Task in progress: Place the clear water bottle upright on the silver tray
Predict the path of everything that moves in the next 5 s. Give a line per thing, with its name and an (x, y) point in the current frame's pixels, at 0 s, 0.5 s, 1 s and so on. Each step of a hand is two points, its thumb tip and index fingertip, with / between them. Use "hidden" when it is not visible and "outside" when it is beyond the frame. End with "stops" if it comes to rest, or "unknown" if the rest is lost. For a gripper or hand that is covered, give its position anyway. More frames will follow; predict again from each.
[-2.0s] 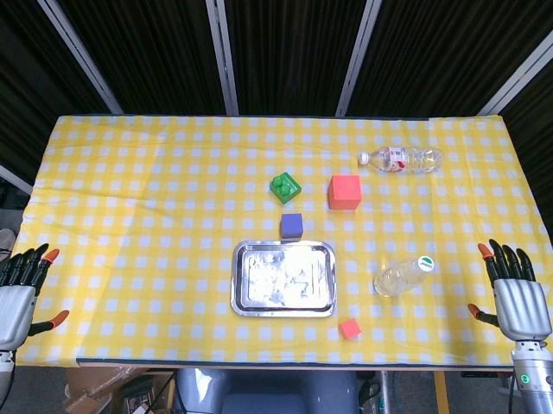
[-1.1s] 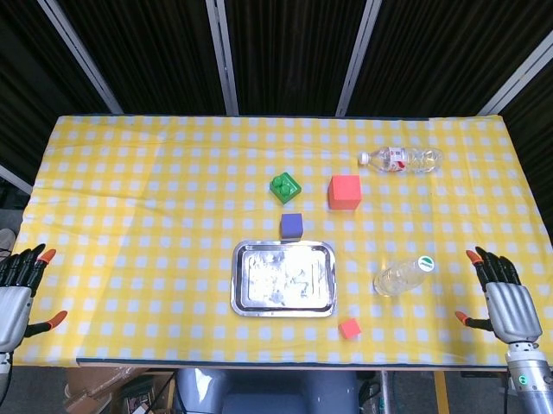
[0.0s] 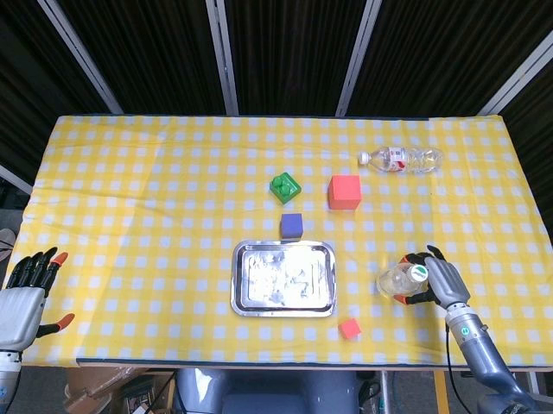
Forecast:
clear water bottle with green and white cap: (401, 279) (399, 274) (329, 293) (304, 284) (311, 255) (325, 292) (334, 283) (347, 268) (332, 307) (316, 293) (289, 301)
left robot hand: (74, 315)/(67, 254) (77, 315)/(71, 254) (69, 312)/(58, 249) stops
right robot hand: (394, 297)/(400, 262) (388, 292)/(394, 257) (324, 315)/(326, 273) (301, 305)/(301, 264) (314, 276)/(308, 231) (324, 313)/(326, 269) (334, 304)/(334, 260) (347, 293)/(341, 242) (332, 331)/(335, 287) (312, 313)/(308, 275) (286, 322)/(280, 282)

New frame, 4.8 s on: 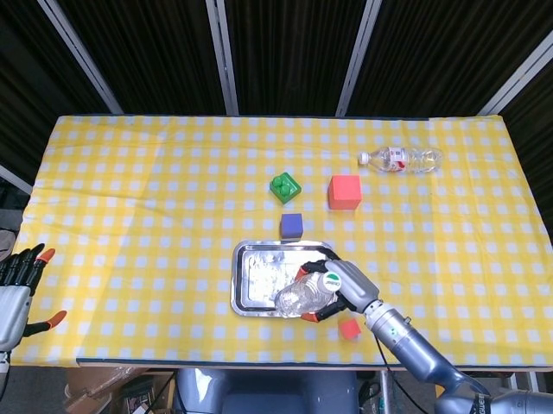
clear water bottle with green and white cap: (306, 295) (264, 310) (341, 281) (367, 272) (322, 288) (320, 288) (355, 284) (314, 296) (298, 286) (303, 277) (307, 278)
right robot hand: (301, 316)/(296, 277) (264, 331)/(257, 291) (334, 302)/(332, 263) (359, 293)/(360, 254) (318, 310)/(316, 269) (316, 310)/(315, 269) (350, 305)/(350, 265) (312, 316)/(309, 277) (297, 304)/(298, 266) (302, 294)/(305, 257) (306, 296)/(308, 260)

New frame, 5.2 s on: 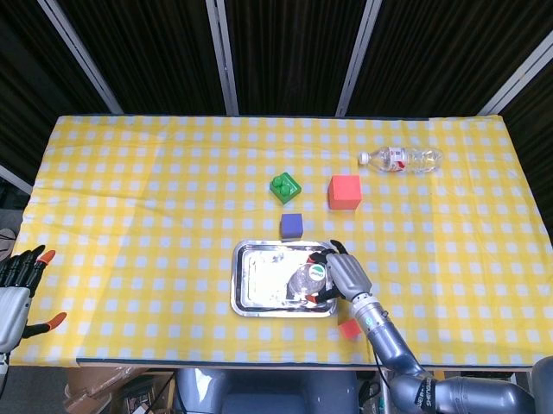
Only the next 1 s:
right robot hand: (306, 298)/(308, 261) (325, 296)/(324, 244) (386, 294)/(383, 235)

